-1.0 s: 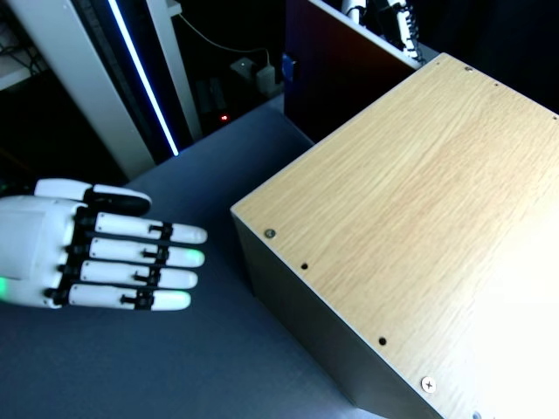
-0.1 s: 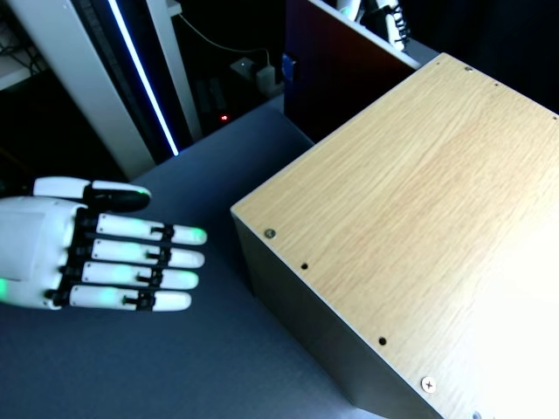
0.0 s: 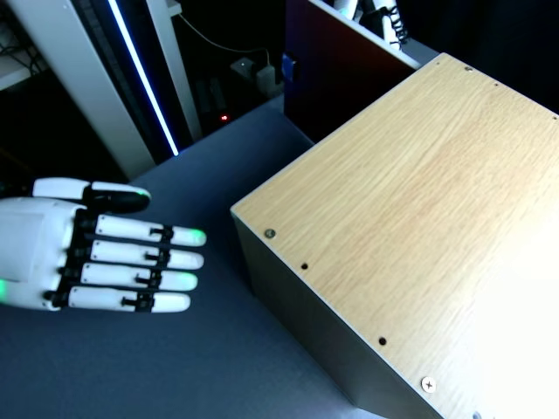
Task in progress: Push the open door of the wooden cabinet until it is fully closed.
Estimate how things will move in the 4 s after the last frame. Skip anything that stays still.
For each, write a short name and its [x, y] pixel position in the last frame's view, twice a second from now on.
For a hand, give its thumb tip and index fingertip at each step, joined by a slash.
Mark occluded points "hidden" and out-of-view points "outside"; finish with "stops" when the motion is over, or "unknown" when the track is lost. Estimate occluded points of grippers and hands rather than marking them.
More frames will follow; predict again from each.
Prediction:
reddish-brown cabinet door: [343, 90] [334, 95] [317, 109] [310, 124] [303, 138] [304, 159] [321, 188] hidden hidden
right robot hand: [341, 30]/[396, 52] [331, 36]/[383, 63] [311, 50]/[361, 89] [300, 64]/[346, 103] [289, 78]/[331, 117] [285, 91]/[319, 133] [285, 94]/[313, 145] [293, 94]/[326, 140] [308, 52]/[350, 115]

